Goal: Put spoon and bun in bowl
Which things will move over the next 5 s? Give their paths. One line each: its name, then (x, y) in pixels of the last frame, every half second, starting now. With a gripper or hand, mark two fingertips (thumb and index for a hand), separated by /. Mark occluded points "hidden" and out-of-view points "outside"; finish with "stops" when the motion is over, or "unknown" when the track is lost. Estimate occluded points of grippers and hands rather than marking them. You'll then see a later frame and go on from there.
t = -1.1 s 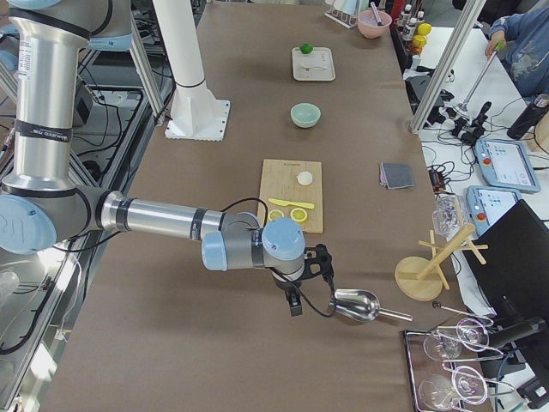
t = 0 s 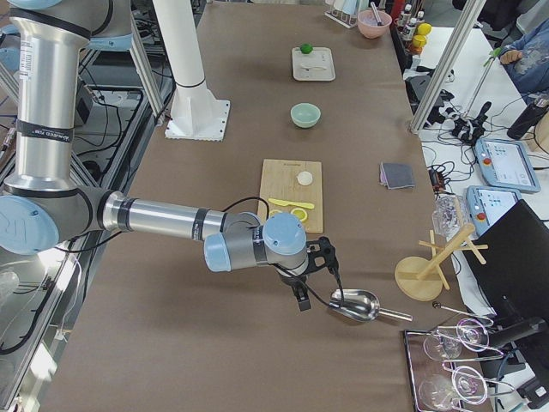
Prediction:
white soup spoon: (313, 67) (313, 67) (313, 67) (313, 67) (313, 67) (313, 67) (313, 67) (313, 67) (313, 67) (312, 71) (308, 90)
left gripper: (305, 311)/(305, 306) (308, 293)/(307, 288) (311, 275)/(310, 270) (314, 258)/(313, 252) (313, 229)/(312, 223) (311, 198)/(311, 193) (309, 184)/(309, 179) stops
right gripper: outside outside outside outside outside (316, 56)/(316, 52) (317, 64)/(317, 60) (317, 70)/(318, 67) (317, 72)/(318, 68) (317, 77)/(317, 73) (314, 92)/(314, 89)
hand on the left: (519, 54)/(516, 59) (518, 55)/(515, 61) (517, 56)/(514, 62) (516, 57)/(513, 63) (523, 57)/(523, 65) (532, 57)/(534, 67) (534, 55)/(536, 65) (534, 52)/(537, 62) (536, 50)/(539, 60) (536, 48)/(541, 57) (534, 45)/(537, 55)

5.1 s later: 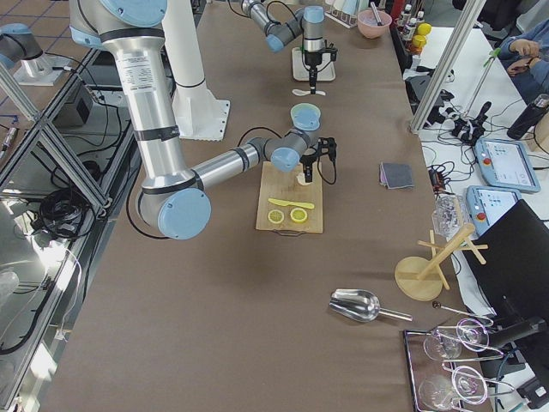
white round bun: (305, 178) (308, 165) (311, 152) (312, 133) (307, 115) (304, 114) stops
white soup spoon: (307, 93) hidden hidden hidden (313, 114) stops
left gripper: (308, 182)/(308, 178) (310, 168)/(310, 163) (312, 153)/(312, 149) (313, 134)/(313, 129) (304, 110)/(304, 105) (299, 105)/(299, 100) (306, 125)/(305, 120) (326, 192)/(325, 187) (332, 245)/(331, 240) (331, 290)/(330, 285) (326, 298)/(325, 293)
right gripper: (313, 94)/(313, 92) (316, 96)/(316, 93) (320, 97)/(320, 94) (325, 92)/(325, 89) (329, 67)/(329, 63) (328, 48)/(329, 45) (331, 39)/(332, 36) outside outside outside outside
hand on the left: (534, 45)/(537, 55) (533, 46)/(536, 55) (532, 48)/(535, 55) (532, 49)/(535, 54) (531, 48)/(535, 53) (530, 47)/(534, 52) (530, 46)/(534, 51) (529, 46)/(534, 51) (526, 46)/(529, 51) (520, 45)/(523, 51) (513, 48)/(513, 57)
hand on the right: (515, 63)/(507, 70) (520, 51)/(516, 52) (526, 39)/(526, 35) (531, 30)/(534, 22) (531, 33)/(535, 26) (532, 35)/(536, 27) (533, 36)/(538, 28) (532, 35)/(537, 28) (529, 47)/(529, 46) (524, 65)/(518, 74) outside

